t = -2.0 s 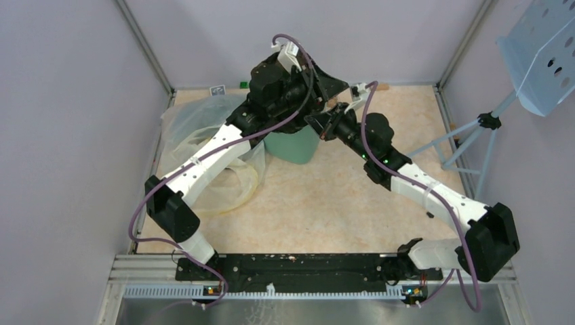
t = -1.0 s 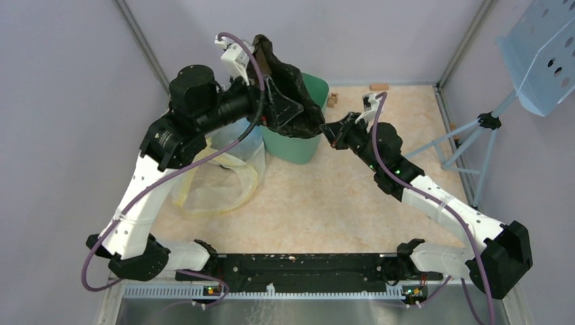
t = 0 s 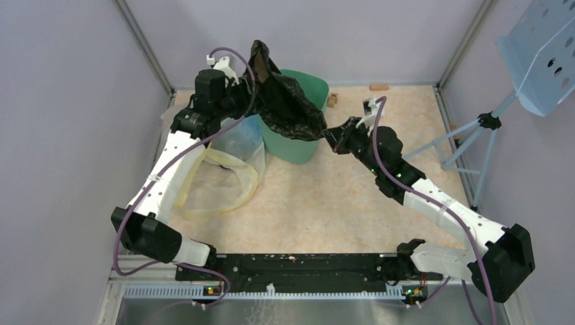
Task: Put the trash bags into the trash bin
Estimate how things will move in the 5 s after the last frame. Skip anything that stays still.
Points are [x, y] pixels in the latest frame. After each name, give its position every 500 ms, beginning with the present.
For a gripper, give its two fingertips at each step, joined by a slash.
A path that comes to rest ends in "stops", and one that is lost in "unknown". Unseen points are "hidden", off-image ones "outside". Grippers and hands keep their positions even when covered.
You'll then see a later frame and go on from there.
black trash bag: [285, 98] [281, 105] [282, 110] [281, 111] [278, 110] [284, 111] [290, 105] [292, 99] [297, 110] [301, 127] [304, 140]
green trash bin: [295, 117] [295, 117] [295, 117] [295, 117] [295, 117] [295, 117] [295, 117] [295, 117] [297, 125] [301, 139] [304, 152]
robot's left gripper: [253, 105]/[263, 103] [254, 118]/[254, 118] [252, 120]/[252, 120] [252, 116]/[252, 116] [253, 116]/[253, 116] [254, 116]/[254, 116] [255, 114]/[255, 114] [256, 110]/[256, 110] [264, 108]/[264, 108] [278, 114]/[279, 114] [266, 118]/[273, 116]
robot's right gripper: [323, 130]/[323, 130] [327, 133]/[327, 133] [329, 129]/[333, 130] [324, 131]/[340, 122] [299, 130]/[315, 111] [307, 111]/[307, 111] [333, 86]/[334, 86] [332, 81]/[333, 81] [325, 98]/[326, 98] [334, 137]/[335, 137] [345, 139]/[359, 139]

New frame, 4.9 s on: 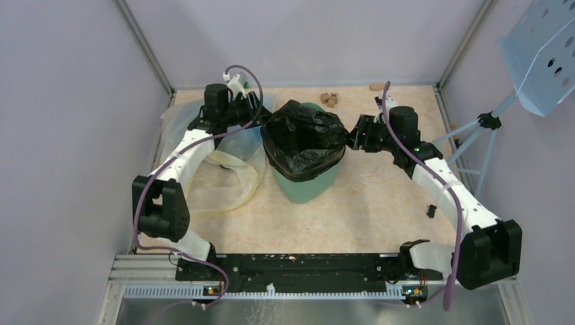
robot's left gripper: [268, 119]/[276, 117] [253, 122]/[264, 119] [244, 126]/[261, 123] [259, 134]/[272, 132] [262, 134]/[271, 133] [263, 134]/[271, 133] [263, 133]/[272, 133] [258, 133]/[274, 133] [247, 127]/[259, 125] [254, 154]/[261, 150] [260, 149]/[265, 145]
robot's right gripper: [343, 140]/[355, 140] [349, 132]/[366, 128] [313, 125]/[327, 106] [317, 112]/[318, 111] [320, 93]/[320, 93] [316, 96]/[316, 96] [320, 126]/[321, 126] [328, 115]/[339, 115] [353, 111]/[367, 112] [349, 140]/[355, 142] [345, 143]/[345, 143]

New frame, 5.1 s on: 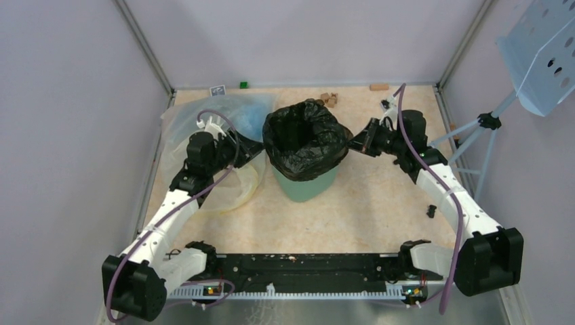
robot's left gripper: [260, 149]/[265, 145] [263, 152]/[267, 147] [266, 159]/[270, 154] [265, 161]/[269, 157] [261, 163]/[268, 158] [253, 151]/[259, 146] [263, 151]/[268, 146] [263, 153]/[267, 150] [260, 156]/[264, 153] [256, 147]/[260, 144] [253, 141]/[258, 139]
robot's right gripper: [345, 143]/[345, 143] [344, 147]/[344, 147] [342, 159]/[343, 159] [354, 148]/[359, 149] [319, 126]/[319, 126] [305, 152]/[305, 152] [308, 163]/[308, 163] [308, 171]/[308, 171] [310, 181]/[310, 181] stops

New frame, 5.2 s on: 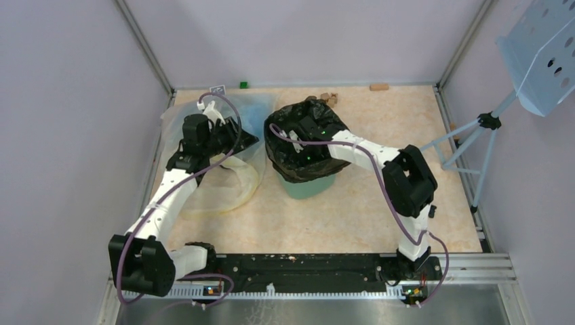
black trash bag: [306, 140] [306, 133] [307, 131] [307, 133] [308, 133] [308, 133] [307, 133] [306, 116] stops
green trash bin: [305, 149] [305, 143] [305, 141] [305, 141] [305, 141] [305, 141] [305, 141] [305, 127] stops
robot's left gripper: [252, 141]/[257, 139] [247, 133]/[253, 131] [245, 123]/[253, 121] [239, 127]/[253, 124] [230, 142]/[250, 139] [236, 159]/[255, 155] [236, 158]/[255, 154] [238, 156]/[256, 151] [241, 157]/[259, 153] [246, 162]/[263, 162] [248, 161]/[269, 166]
robot's right gripper: [310, 176]/[310, 176] [312, 165]/[312, 165] [310, 166]/[310, 166] [304, 153]/[308, 151] [311, 117]/[331, 109] [329, 113]/[340, 110] [328, 114]/[329, 114] [329, 102]/[337, 101] [328, 96]/[349, 94] [350, 128]/[371, 126] [363, 153]/[387, 154]

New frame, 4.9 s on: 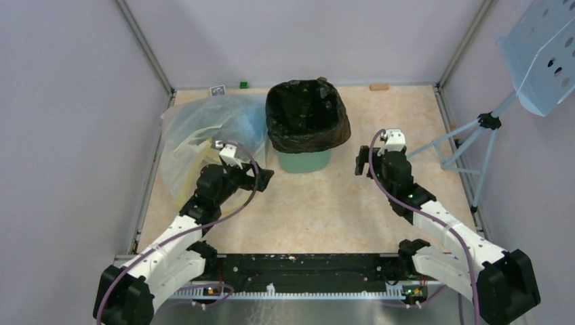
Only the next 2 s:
robot's left gripper: [251, 165]/[271, 170] [217, 156]/[242, 157] [210, 165]/[234, 165] [211, 157]/[234, 158] [216, 158]/[238, 161]
robot's right gripper: [358, 157]/[382, 156] [383, 152]/[405, 156] [388, 157]/[411, 160] [393, 155]/[416, 159] [393, 154]/[417, 159]

